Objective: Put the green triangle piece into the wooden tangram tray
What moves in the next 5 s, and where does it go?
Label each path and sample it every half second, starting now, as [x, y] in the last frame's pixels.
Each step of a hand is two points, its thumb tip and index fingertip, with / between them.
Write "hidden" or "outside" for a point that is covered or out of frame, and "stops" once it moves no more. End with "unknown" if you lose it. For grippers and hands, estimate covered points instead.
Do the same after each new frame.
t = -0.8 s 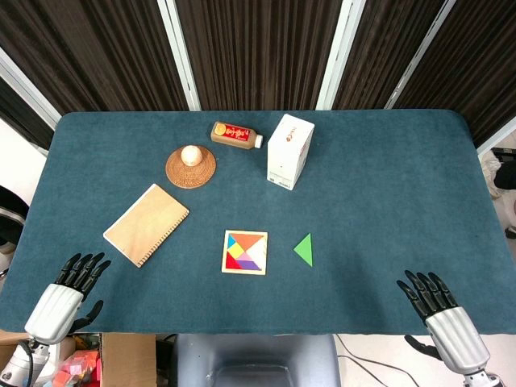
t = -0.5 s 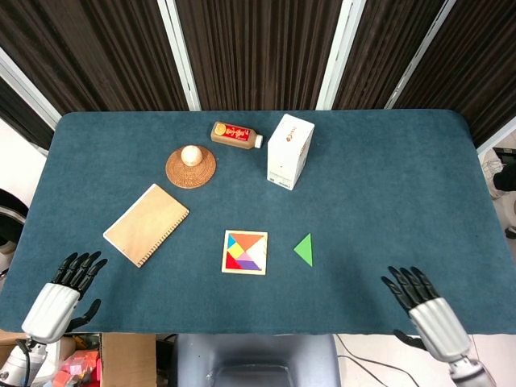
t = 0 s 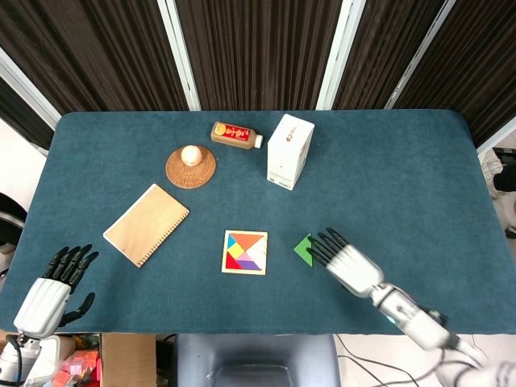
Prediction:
right robot hand: [329, 274]/[307, 249] [300, 249]/[289, 236] [300, 251]/[290, 239] [300, 252]/[291, 241] [297, 250]/[287, 237] [275, 249]/[265, 235] [256, 250]/[247, 236] [251, 252]/[242, 239] stops

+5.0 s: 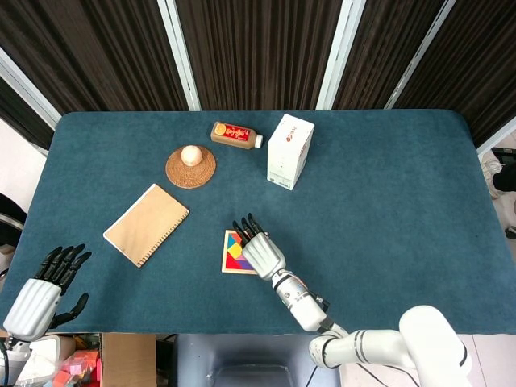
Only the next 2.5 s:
right robot hand: [251, 254]/[241, 242] [250, 255]/[239, 243] [253, 255]/[244, 244] [255, 256]/[244, 243] [301, 270]/[290, 238] [373, 291]/[366, 235]

